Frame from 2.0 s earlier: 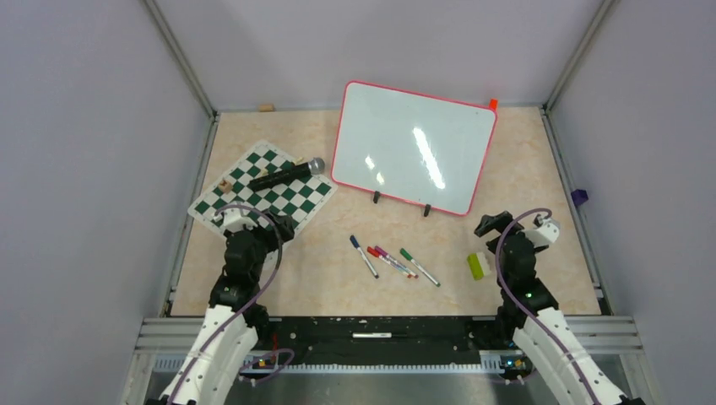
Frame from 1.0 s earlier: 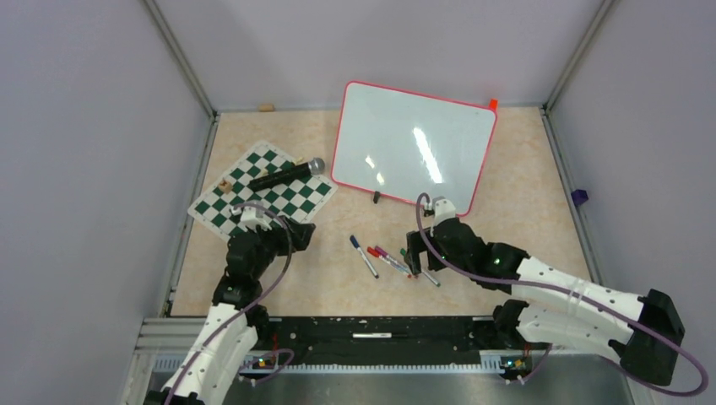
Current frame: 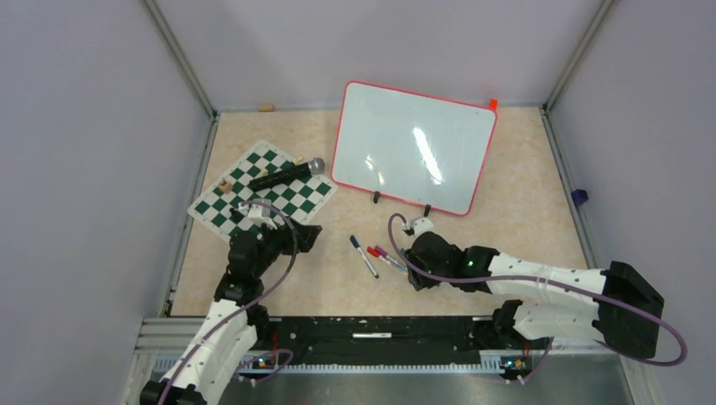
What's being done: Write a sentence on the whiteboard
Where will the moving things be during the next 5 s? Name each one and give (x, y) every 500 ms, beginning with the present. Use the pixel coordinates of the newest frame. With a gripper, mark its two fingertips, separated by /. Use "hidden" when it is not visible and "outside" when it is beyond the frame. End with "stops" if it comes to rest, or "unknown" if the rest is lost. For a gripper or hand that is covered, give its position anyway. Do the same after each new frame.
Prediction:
red marker with white barrel: (390, 263) (390, 263) (391, 260) (380, 249) (361, 240) (356, 242) (356, 240) (355, 238) (356, 240) (355, 238) (355, 227)
red marker cap: (373, 252) (373, 252) (377, 248) (366, 234) (346, 224) (341, 226) (341, 224) (340, 223) (341, 225) (340, 222) (338, 213)
robot's left gripper: (300, 227)/(319, 226) (301, 227)/(320, 226) (302, 228)/(320, 227) (320, 218)/(332, 211) (340, 222)/(344, 214) (342, 222)/(346, 215) (344, 222)/(346, 219) (345, 222)/(345, 221) (342, 222)/(345, 218) (344, 221)/(344, 221) (343, 209)/(343, 209)
robot's right gripper: (410, 279)/(421, 273) (398, 273)/(403, 270) (398, 271)/(400, 271) (388, 258)/(389, 258) (370, 253)/(371, 252) (367, 256)/(368, 255) (364, 248)/(365, 247) (364, 248)/(365, 248) (365, 250)/(366, 249) (365, 251)/(367, 249) (358, 241)/(374, 230)

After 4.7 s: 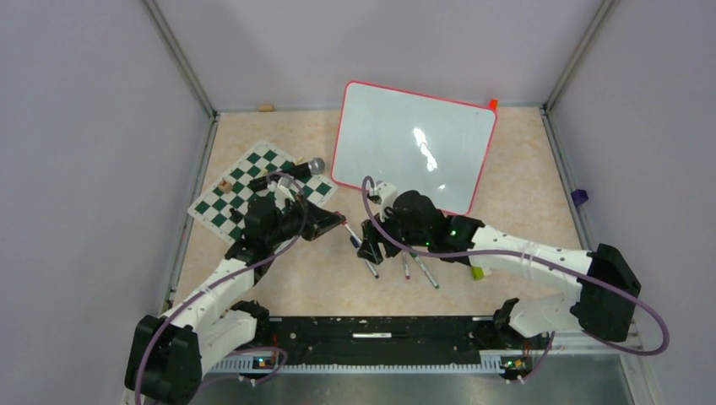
red marker with white barrel: (355, 236) (355, 219) (355, 209) (354, 208) (354, 207) (354, 209) (354, 211) (366, 219) (389, 233) (405, 241) (419, 246)
red marker cap: (340, 220) (336, 206) (333, 198) (333, 197) (332, 197) (332, 199) (332, 199) (323, 203) (306, 211) (305, 229) (309, 248)
robot's left gripper: (343, 217)/(343, 217) (340, 201)/(340, 201) (334, 193)/(334, 193) (332, 192)/(332, 192) (332, 192)/(332, 192) (333, 195)/(333, 195) (335, 198)/(335, 198) (334, 204)/(334, 204) (299, 205)/(299, 205) (311, 239)/(311, 238) (310, 247)/(311, 246)
robot's right gripper: (358, 252)/(374, 239) (360, 229)/(375, 222) (357, 213)/(371, 208) (355, 210)/(366, 206) (353, 209)/(363, 206) (346, 206)/(354, 204) (345, 206)/(350, 205) (349, 212)/(350, 212) (387, 229)/(388, 228) (396, 246)/(398, 245) (408, 241)/(411, 241)

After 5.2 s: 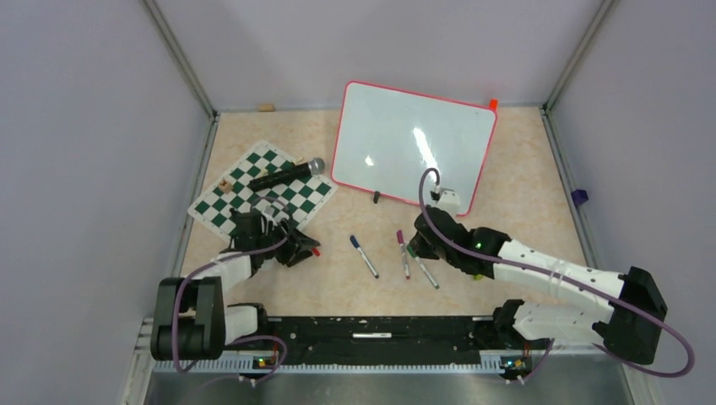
red marker with white barrel: (425, 245) (433, 227) (439, 212) (442, 205) (440, 205) stops
red marker cap: (314, 251) (316, 250) (317, 249) (317, 249) (317, 249) (317, 249) (317, 249) (321, 265) (305, 311) (293, 318) (292, 319)
black microphone with silver head: (288, 175) (288, 175) (288, 175) (288, 175) (288, 175) (290, 182) (295, 210) (291, 251) (281, 293) (277, 305) (275, 305)
robot's left gripper: (311, 252)/(318, 243) (303, 245)/(317, 230) (297, 210)/(312, 196) (305, 165)/(318, 153) (318, 151)/(327, 142) (341, 154)/(348, 149) (346, 178)/(352, 173) (351, 184)/(358, 182) (341, 187)/(354, 186) (327, 194)/(345, 194) (316, 185)/(336, 184)
robot's right gripper: (413, 242)/(415, 242) (417, 235)/(419, 235) (429, 204)/(431, 205) (433, 194)/(435, 194) (431, 195)/(433, 195) (431, 197)/(433, 196) stops

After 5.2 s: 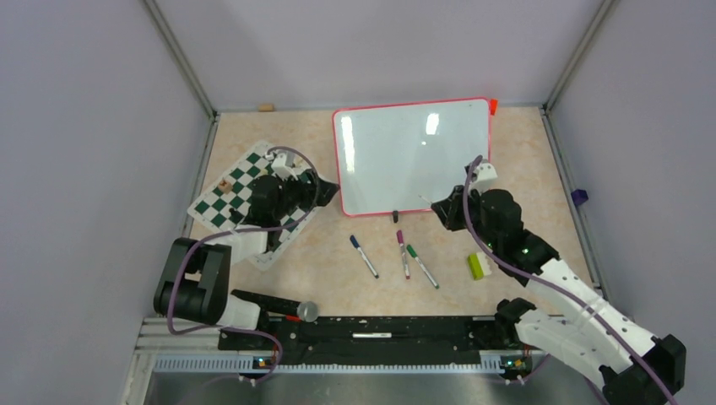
red marker with white barrel: (436, 207) (447, 218) (454, 222) (451, 214) (446, 204) (445, 202) (446, 207) (447, 208) (447, 206) stops
robot's left gripper: (317, 186)/(338, 185) (302, 196)/(325, 189) (311, 199)/(332, 196) (329, 188)/(347, 190) (327, 173)/(346, 176) (340, 180)/(354, 182) (347, 180)/(357, 183) (348, 177)/(355, 179) (354, 177)/(354, 177) (352, 177)/(352, 180) (353, 169)/(351, 172)
robot's right gripper: (435, 204)/(437, 203) (445, 216)/(447, 215) (457, 221)/(459, 221) (449, 212)/(452, 212) (444, 199)/(446, 199) stops

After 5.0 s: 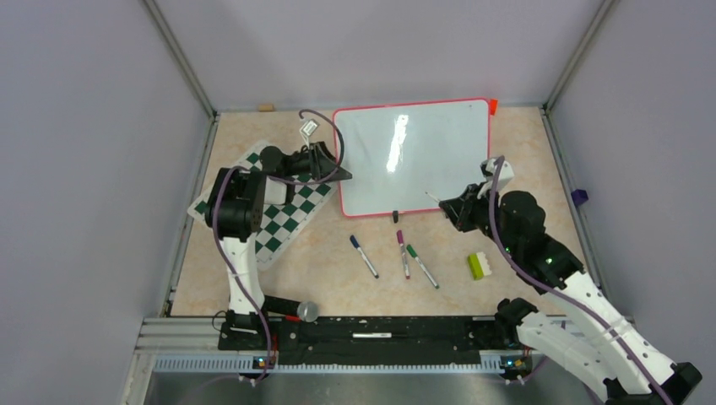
robot's left gripper: (353, 171)/(351, 174) (355, 173)/(354, 174) (350, 174)/(355, 179) (349, 181)/(351, 184) (350, 180)/(354, 185) (354, 180)/(354, 181) (353, 182)/(353, 182) (353, 183)/(353, 183) (353, 181)/(353, 181) (354, 184)/(354, 184) (355, 187)/(355, 187)

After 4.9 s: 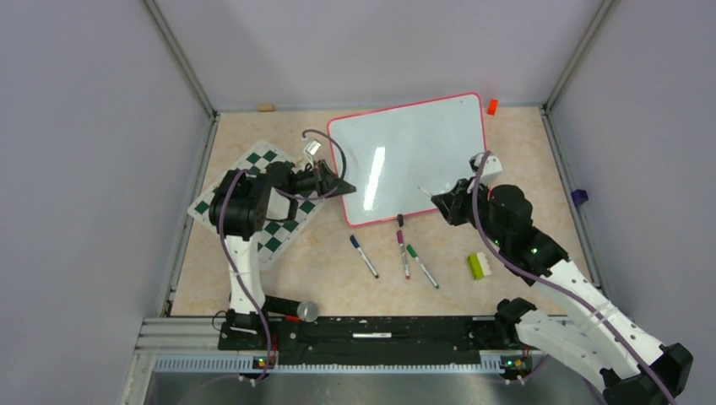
red marker with white barrel: (435, 199) (435, 201) (441, 202) (455, 197) (467, 198) (451, 197) (437, 185) (411, 174) (399, 173) (401, 173) (384, 157)
robot's right gripper: (435, 196)/(437, 195) (433, 198)/(435, 197) (439, 197)/(441, 197) (453, 195)/(455, 196) (467, 194)/(469, 194) (450, 195)/(452, 195) (424, 187)/(427, 186) (396, 161)/(398, 160) (393, 169)/(396, 167) (400, 169)/(402, 168) (375, 150)/(378, 149)

